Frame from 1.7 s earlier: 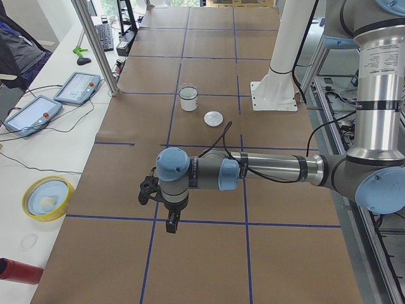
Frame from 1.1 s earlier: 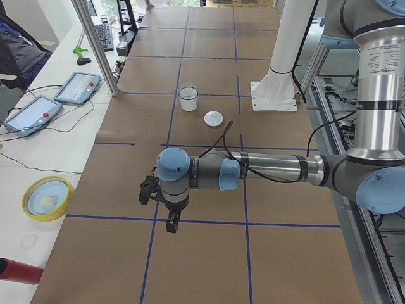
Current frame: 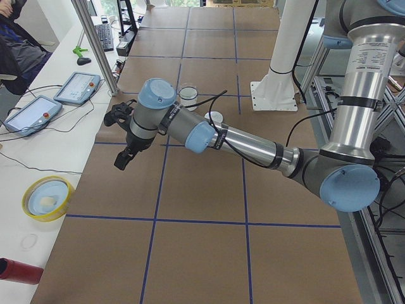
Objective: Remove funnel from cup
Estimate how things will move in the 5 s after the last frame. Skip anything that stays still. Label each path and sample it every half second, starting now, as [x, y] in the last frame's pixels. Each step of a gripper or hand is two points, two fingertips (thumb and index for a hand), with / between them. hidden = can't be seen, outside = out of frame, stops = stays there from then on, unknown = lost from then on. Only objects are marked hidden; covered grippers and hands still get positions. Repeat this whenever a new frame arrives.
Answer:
clear glass funnel: [187, 91] [187, 91] [187, 91] [188, 91] [188, 91] [187, 91] [187, 91] [182, 82] [176, 70] [163, 69] [148, 82]
human hand on the right: outside outside [77, 64]/[81, 60] [80, 64]/[85, 60] [83, 64]/[87, 61] stops
robot's left gripper: [122, 170]/[139, 153] [135, 119]/[146, 103] [158, 87]/[161, 73] [174, 80]/[172, 68] [183, 87]/[181, 77] [186, 89]/[184, 82] [185, 86]/[185, 86] [188, 80]/[188, 79] [181, 62]/[181, 61] [155, 59]/[154, 59] [136, 81]/[135, 80]

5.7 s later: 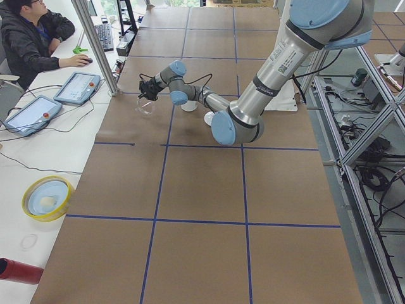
robot's left gripper: [141, 99]/[141, 98] [144, 102]/[144, 101] [147, 102]/[143, 94] [161, 94]/[155, 80] [181, 96]/[178, 83] [204, 106]/[200, 94] [212, 117]/[209, 106] [212, 119]/[210, 109] [212, 119]/[210, 112] stops

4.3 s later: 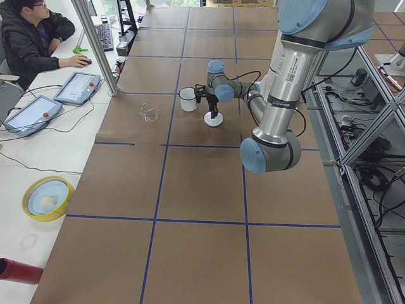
round white lid: [213, 118] [213, 118] [213, 118] [210, 106] [207, 94] [196, 91] [186, 88] [186, 89] stops
robot's left gripper: [212, 118]/[211, 112] [213, 119]/[211, 112] [213, 118]/[211, 114] [214, 112]/[213, 108] [207, 93]/[205, 89] [191, 85]/[190, 81] [185, 87]/[183, 83] [183, 88]/[182, 85] [184, 89]/[182, 85] stops

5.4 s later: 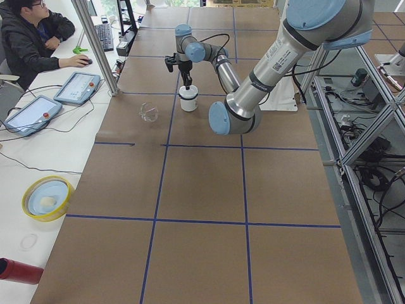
human hand on the left: [48, 42]/[46, 46] [46, 38]/[44, 41] stops
robot's left gripper: [188, 90]/[186, 86] [188, 92]/[187, 88] [189, 93]/[186, 87] [185, 90]/[183, 79] [159, 117]/[166, 104] [145, 196]/[158, 178] [167, 231]/[177, 207] [177, 236]/[185, 212] [179, 234]/[184, 209] stops

